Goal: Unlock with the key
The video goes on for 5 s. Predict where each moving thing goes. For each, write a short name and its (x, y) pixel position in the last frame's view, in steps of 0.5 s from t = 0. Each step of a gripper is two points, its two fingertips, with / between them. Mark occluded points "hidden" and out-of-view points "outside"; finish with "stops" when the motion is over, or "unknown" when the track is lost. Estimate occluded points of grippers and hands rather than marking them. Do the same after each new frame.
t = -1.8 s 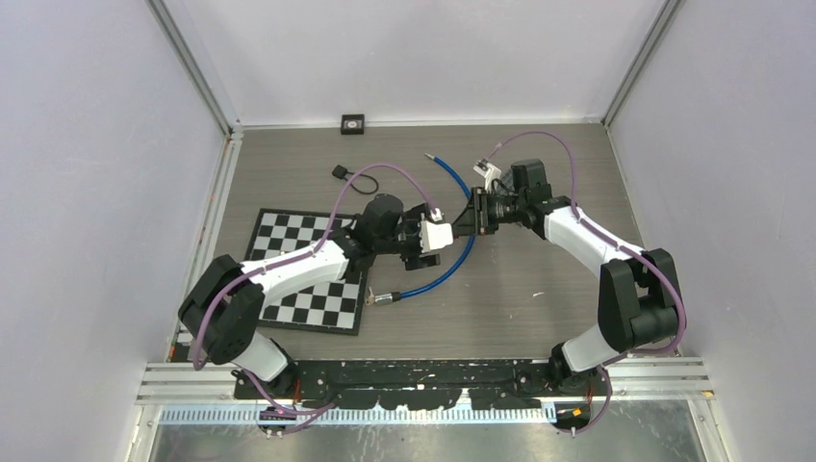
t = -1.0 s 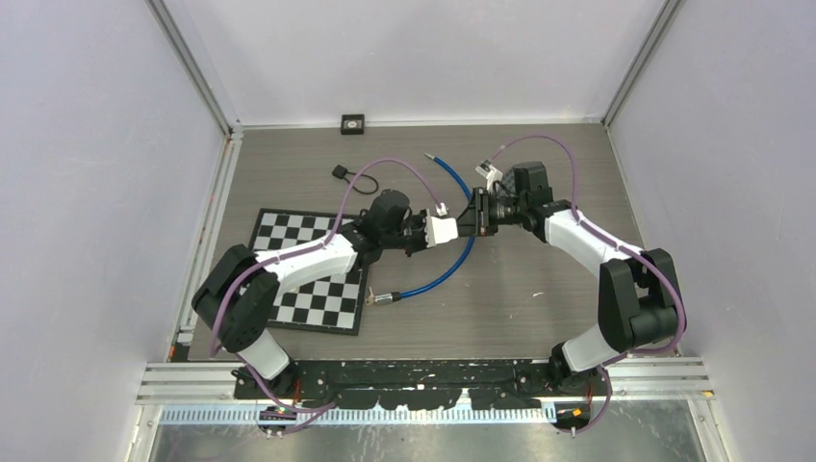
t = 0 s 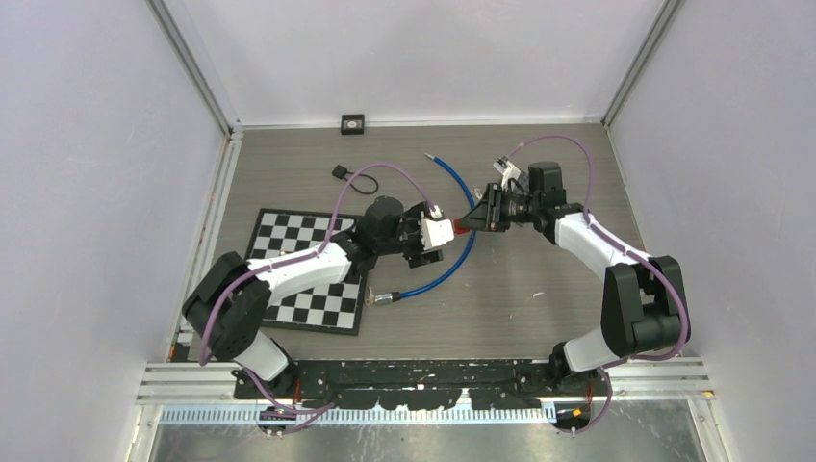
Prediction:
red cable lock: (446, 237) hidden hidden (442, 240) (445, 248) (442, 242) (441, 223) (442, 204) (433, 210) stops
robot's left gripper: (432, 221)/(440, 251) (437, 213)/(442, 249) (448, 229)/(449, 236) (448, 233)/(449, 238) (450, 239)/(452, 247) (438, 250)/(441, 268) (413, 210)/(424, 240) (410, 211)/(421, 243) (405, 209)/(418, 242) (387, 200)/(408, 233) (339, 157)/(370, 172)
robot's right gripper: (460, 225)/(463, 225) (458, 228)/(461, 229) (455, 228)/(458, 228) (458, 228)/(461, 229) (459, 232)/(463, 233) (465, 226)/(469, 227) (472, 212)/(475, 212) (475, 197)/(479, 199) (455, 218)/(462, 222) (454, 212)/(476, 217) (469, 199)/(497, 193)

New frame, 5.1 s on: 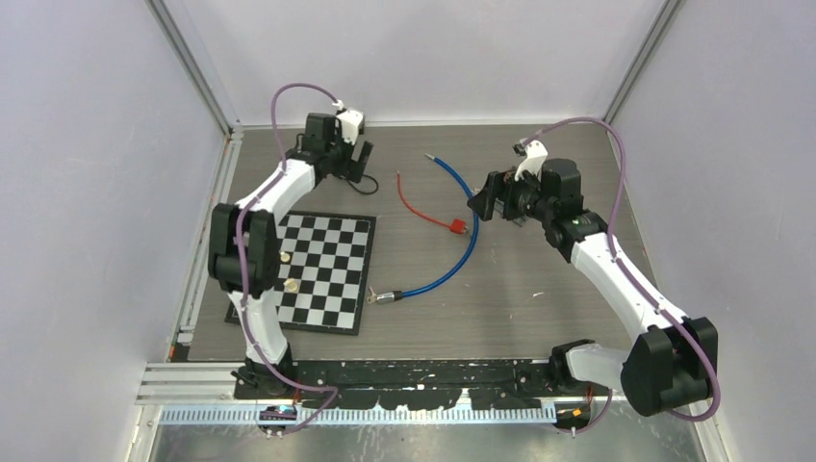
black cable padlock: (356, 180) (356, 180) (356, 180) (358, 188) (398, 215) (419, 236) (417, 248) (414, 260) stops
robot's left gripper: (333, 158)/(364, 171) (338, 163)/(362, 173) (335, 170)/(357, 179) (337, 178)/(345, 181) (366, 193)/(374, 197) (404, 232)/(410, 238) (393, 237)/(407, 251) (385, 218)/(404, 240) (384, 216)/(402, 239) (383, 217)/(401, 240) (376, 199)/(401, 226)
robot's right gripper: (471, 202)/(499, 195) (480, 210)/(506, 205) (484, 208)/(509, 204) (485, 208)/(509, 205) (490, 208)/(515, 206) (494, 205)/(520, 203) (479, 185)/(496, 180) (474, 190)/(488, 184) (474, 194)/(484, 189) (476, 194)/(481, 191) (483, 184)/(483, 184)

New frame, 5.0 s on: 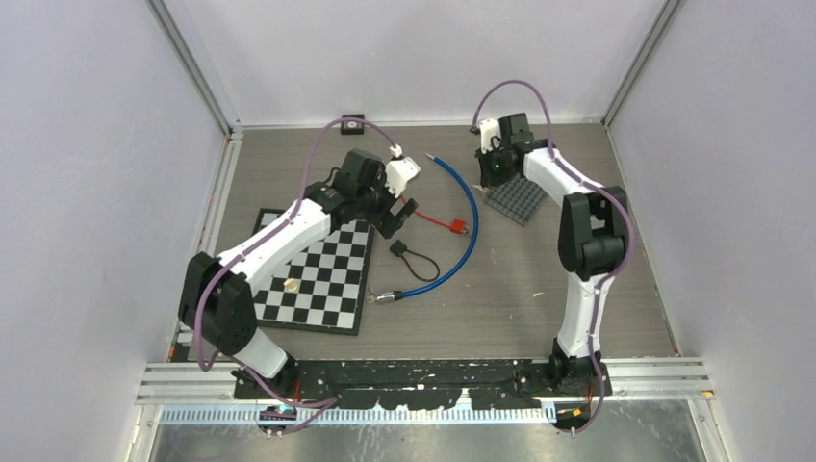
small silver keys: (481, 190) (469, 203) (458, 214) (455, 217) (455, 218) (455, 218) (453, 225) (451, 232) stops
robot's left gripper: (376, 198)/(401, 225) (409, 197)/(426, 222) (443, 213)/(450, 227) (448, 215)/(455, 222) (451, 214)/(455, 218) (453, 215)/(454, 215) (447, 225)/(448, 226) (452, 235)/(452, 235) (448, 228)/(448, 229) stops
robot's right gripper: (483, 184)/(483, 184) (471, 195)/(471, 195) (458, 213)/(458, 213) (457, 213)/(457, 213) (457, 213)/(457, 213) (458, 213)/(458, 212) (461, 218)/(469, 208) (451, 231)/(454, 221) (449, 234)/(450, 228) stops

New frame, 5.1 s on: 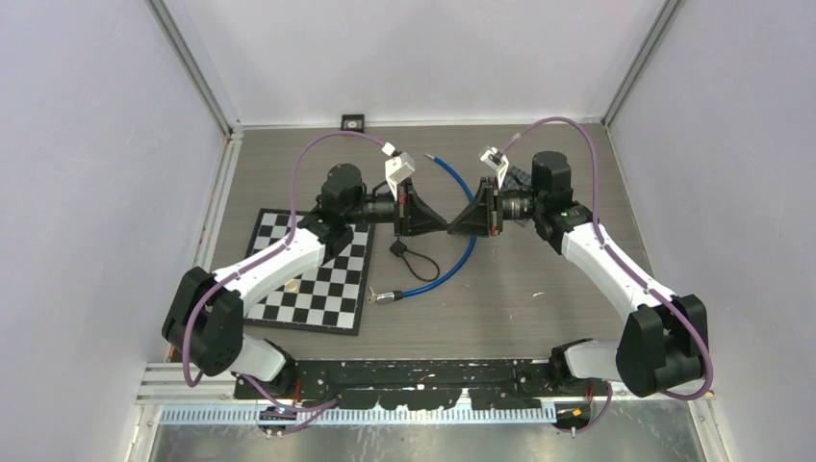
black cable padlock: (414, 260) (414, 260) (414, 260) (414, 260) (414, 260) (414, 260) (414, 260) (417, 253) (421, 240) stops
small silver keys: (447, 231) (447, 232) (450, 240) (458, 255) (461, 260) (463, 259) stops
robot's left gripper: (447, 224)/(447, 224) (446, 222)/(447, 227) (426, 199)/(433, 221) (420, 223)/(423, 248) (450, 242)/(449, 259) (428, 245)/(425, 269) (413, 247)/(400, 267) (408, 252)/(404, 260) (412, 245)/(414, 250) (406, 227)/(416, 241) (397, 238)/(410, 259)
robot's right gripper: (448, 230)/(448, 227) (447, 229)/(447, 229) (450, 239)/(450, 239) (463, 255)/(463, 255) (463, 267)/(463, 267) (469, 262)/(469, 262) (471, 260)/(471, 260) stops

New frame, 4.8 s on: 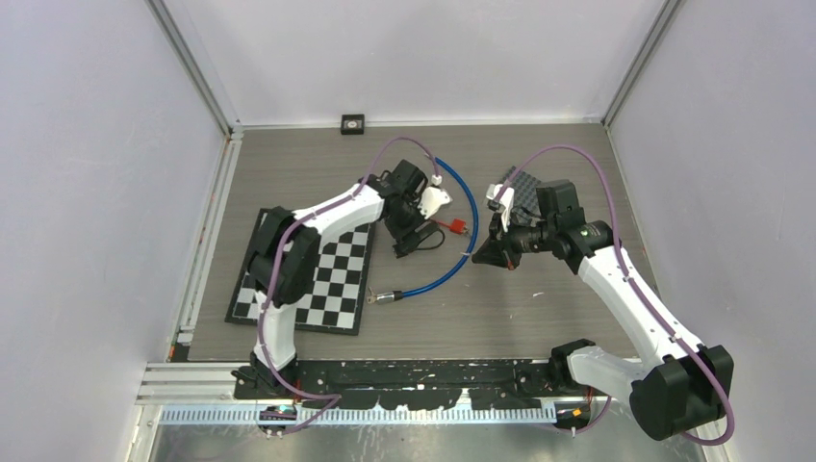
small silver keys: (468, 255) (468, 255) (473, 250) (482, 242) (487, 237) stops
robot's left gripper: (400, 229)/(413, 249) (405, 258)/(420, 274) (418, 246)/(421, 273) (428, 255)/(403, 271) (434, 269)/(408, 275) (429, 272)/(414, 274) (430, 272)/(419, 284) (431, 263)/(414, 279) (431, 266)/(410, 273) (430, 274)/(410, 281) (423, 276)/(411, 281)
robot's right gripper: (474, 257)/(474, 257) (475, 257)/(475, 256) (476, 255)/(476, 255) (494, 239)/(494, 238) stops

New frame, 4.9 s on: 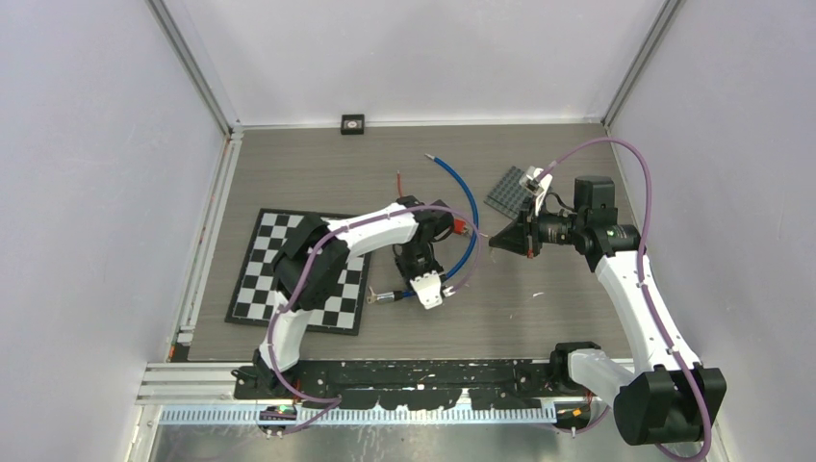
black cable padlock: hidden (426, 239) (419, 245) (409, 253) (411, 250) stops
small silver keys: (487, 237) (483, 233) (469, 249) (449, 278) (440, 267) (433, 258) stops
robot's left gripper: (424, 276)/(411, 281) (430, 263)/(421, 273) (426, 247)/(424, 261) (421, 251)/(422, 264) (424, 245)/(427, 258) stops
robot's right gripper: (491, 240)/(491, 240) (489, 235)/(490, 235) (474, 245)/(474, 245) (453, 276)/(453, 276) (445, 271)/(446, 270) (441, 258)/(441, 257) stops

